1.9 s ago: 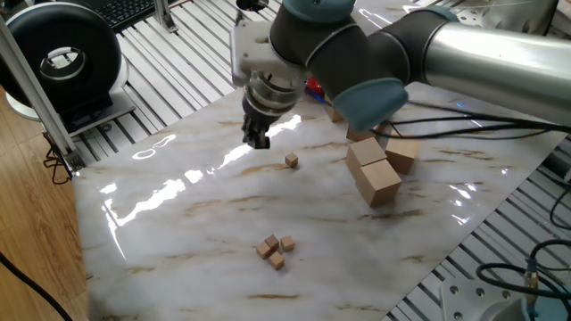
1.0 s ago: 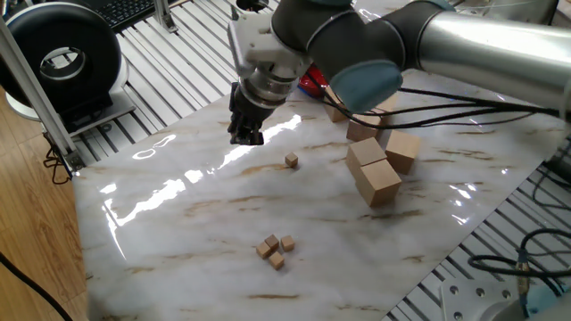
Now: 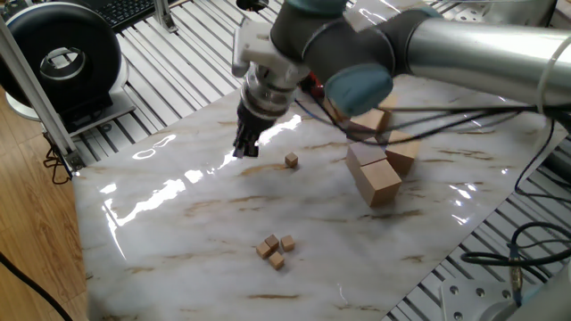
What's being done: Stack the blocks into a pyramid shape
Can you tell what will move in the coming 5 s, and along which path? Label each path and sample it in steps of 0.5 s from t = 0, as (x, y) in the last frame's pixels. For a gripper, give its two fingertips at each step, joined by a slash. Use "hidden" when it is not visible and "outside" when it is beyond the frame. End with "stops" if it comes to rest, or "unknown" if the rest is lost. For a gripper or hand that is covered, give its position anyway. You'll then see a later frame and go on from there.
small wooden cube: (245, 150) (251, 160) stops
gripper: (237, 153)/(237, 153) (243, 161)/(243, 160) (245, 159)/(247, 153) (237, 163)/(242, 146) (236, 161)/(239, 145) (242, 157)/(242, 139) (228, 155)/(233, 140) (236, 151)/(245, 139) (244, 159)/(254, 148) stops

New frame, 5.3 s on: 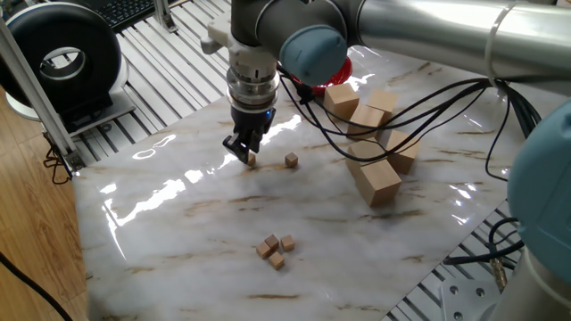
gripper: (242, 161)/(253, 151) (241, 160)/(251, 149) (242, 159)/(253, 148) (243, 157)/(253, 147) (239, 161)/(249, 151) (241, 162)/(250, 153) (241, 165)/(251, 156) (246, 164)/(251, 158) (251, 160)/(251, 160) (253, 157)/(253, 157) (245, 153)/(246, 152)

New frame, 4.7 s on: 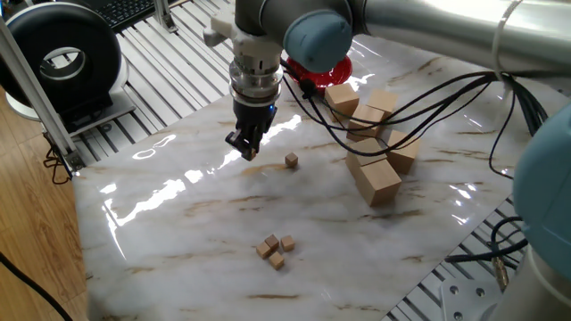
small wooden cube: (251, 153) (244, 150) (246, 145) (258, 136) (278, 133) (284, 142) (286, 148) (286, 152) stops
gripper: (249, 155)/(249, 155) (242, 151)/(242, 151) (246, 147)/(246, 147) (259, 136)/(258, 135) (279, 134)/(278, 134) (285, 143)/(284, 142) (286, 149)/(286, 149) (285, 154)/(285, 154) stops

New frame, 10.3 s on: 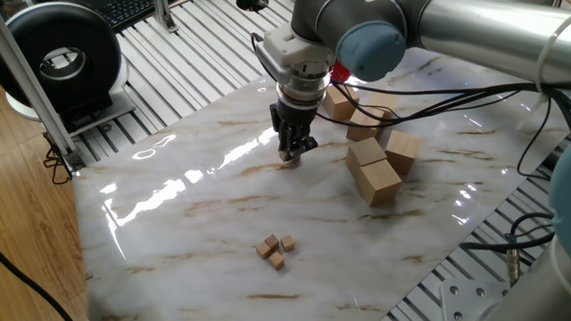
gripper: (285, 156)/(285, 156) (286, 156)/(286, 155) (286, 160)/(280, 154) (285, 162)/(277, 153) (285, 162)/(277, 152) (285, 163)/(276, 153) (282, 165)/(273, 155) (281, 164)/(275, 156) (282, 159)/(278, 155) (280, 161)/(274, 153) (279, 164)/(271, 153)

